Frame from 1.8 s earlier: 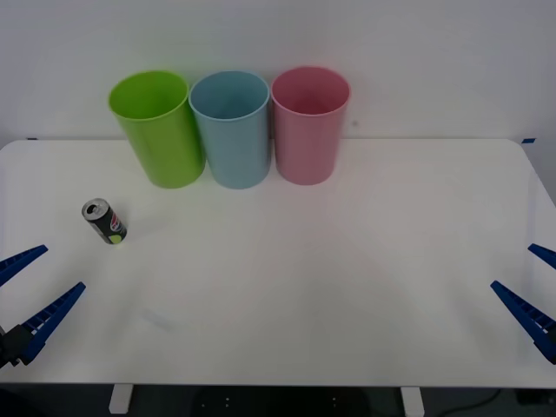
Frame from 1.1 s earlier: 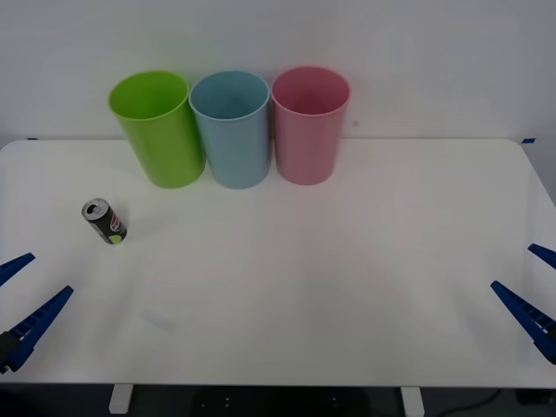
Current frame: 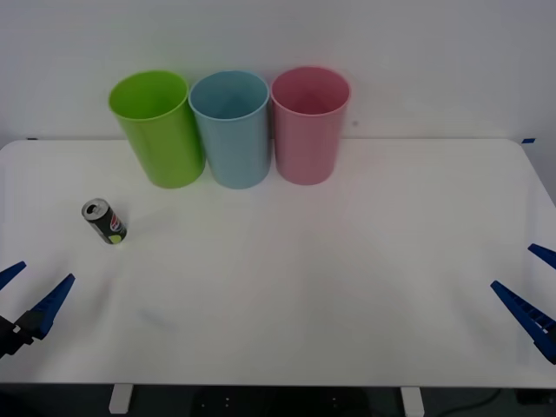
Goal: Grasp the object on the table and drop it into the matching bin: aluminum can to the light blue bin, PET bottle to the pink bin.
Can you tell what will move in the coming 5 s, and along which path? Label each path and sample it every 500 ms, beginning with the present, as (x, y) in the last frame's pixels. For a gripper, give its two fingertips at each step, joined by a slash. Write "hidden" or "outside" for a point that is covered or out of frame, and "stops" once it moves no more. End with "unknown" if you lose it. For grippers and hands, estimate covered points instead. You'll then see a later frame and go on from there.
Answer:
black Pepsi aluminum can: (104, 222) (104, 222) (104, 222) (104, 222) (104, 222) (104, 222) (104, 222) (105, 222) (105, 219) (102, 213) (100, 202)
robot's left gripper: (68, 276)/(23, 265) (64, 274)/(17, 267) (87, 255)/(43, 248) (107, 241)/(63, 233) (119, 232)/(76, 224) (131, 223)/(90, 216) (134, 219)/(92, 212) (121, 217)/(105, 214) (114, 216)/(111, 216) (112, 213)/(109, 212) (110, 194)/(107, 193)

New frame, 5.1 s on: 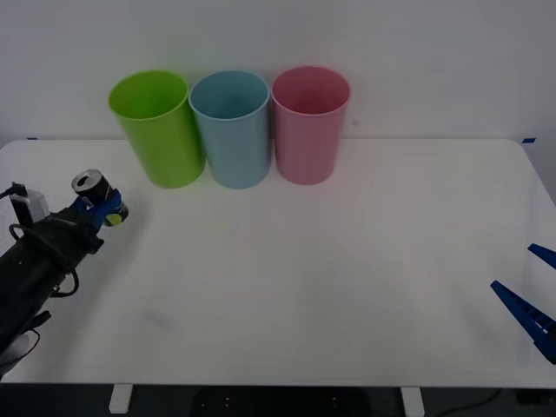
black Pepsi aluminum can: (100, 198) (99, 164) (103, 127) (135, 92) (167, 56) (195, 39) (212, 33) hidden hidden hidden hidden
robot's left gripper: (109, 189)/(107, 188) (109, 155)/(107, 154) (112, 116)/(110, 116) (137, 71)/(134, 71) (172, 42)/(169, 42) (201, 28)/(198, 28) (221, 23)/(218, 23) (222, 23)/(214, 23) (241, 21)/(195, 23) (235, 23)/(187, 26) (220, 27)/(175, 30)

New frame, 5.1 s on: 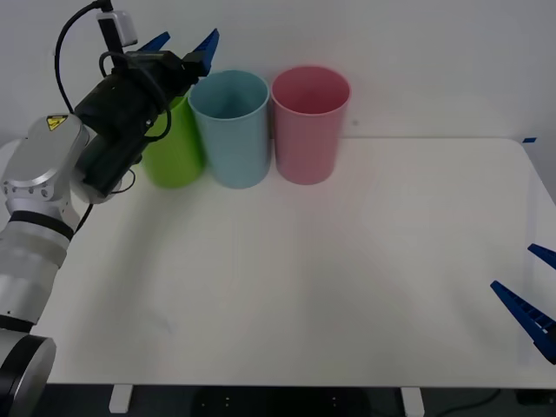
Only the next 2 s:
robot's left gripper: (212, 31)/(167, 34) (174, 58)/(129, 56) (135, 99)/(94, 86) (89, 151)/(48, 127) (52, 210)/(7, 179)

